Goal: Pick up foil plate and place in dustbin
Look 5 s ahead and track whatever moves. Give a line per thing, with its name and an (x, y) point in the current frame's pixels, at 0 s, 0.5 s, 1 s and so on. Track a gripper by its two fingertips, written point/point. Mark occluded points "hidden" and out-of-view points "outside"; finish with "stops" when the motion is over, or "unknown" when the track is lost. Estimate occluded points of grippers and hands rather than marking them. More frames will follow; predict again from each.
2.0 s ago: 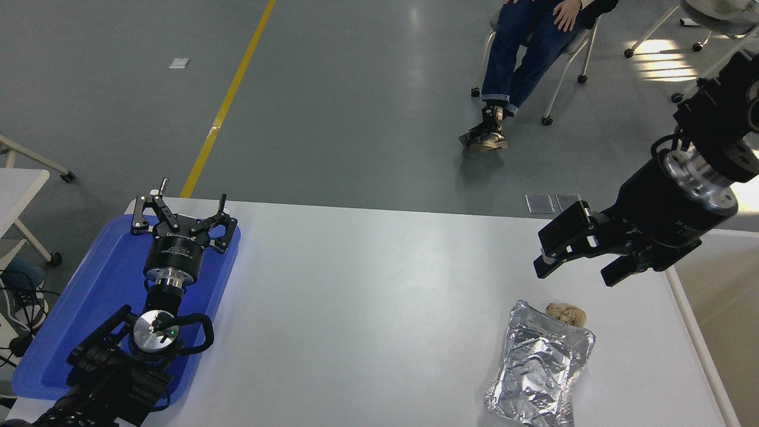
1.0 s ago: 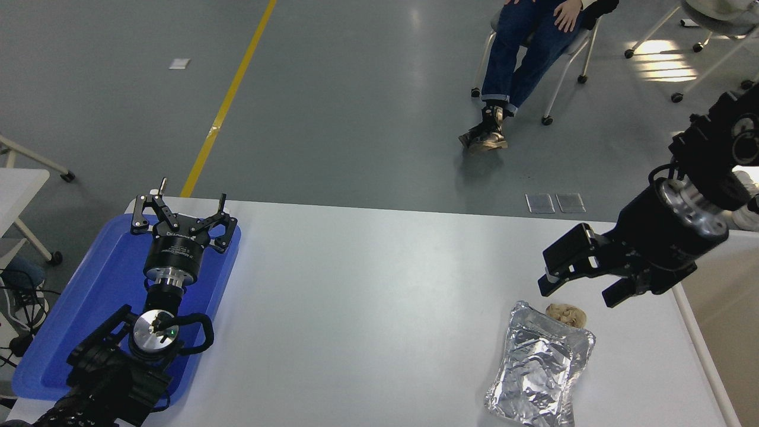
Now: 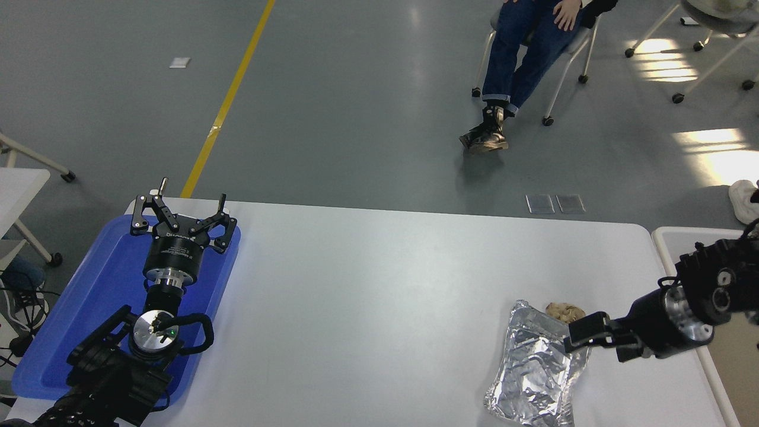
foil tray: (540, 365) (540, 365) (540, 365) (547, 371) (550, 383) (577, 366) (603, 302) (617, 272) (630, 262) (698, 263) (750, 263)
robot's right gripper: (556, 360)/(605, 369) (550, 385)/(596, 391) (551, 396)/(585, 400) (563, 400)/(563, 400) (567, 402)/(567, 402) (593, 368)/(593, 368) (616, 302)/(616, 302) (632, 264)/(632, 264) (644, 253)/(644, 253) (718, 248)/(718, 248) outside

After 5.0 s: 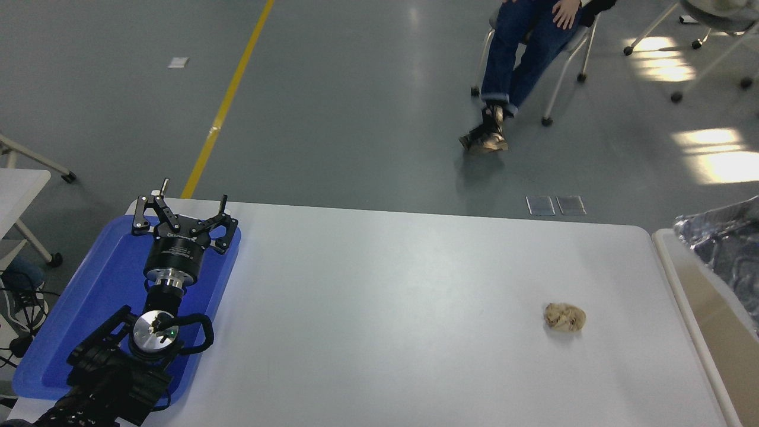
foil tray: (750, 263) (754, 255) (745, 308) (742, 335) hidden hidden hidden hidden hidden hidden hidden
robot's right gripper: outside outside outside outside outside (736, 318)/outside (718, 283)/outside (678, 274)/(730, 268) (606, 306)/(651, 300) (560, 298)/(607, 294) (530, 294)/(584, 297)

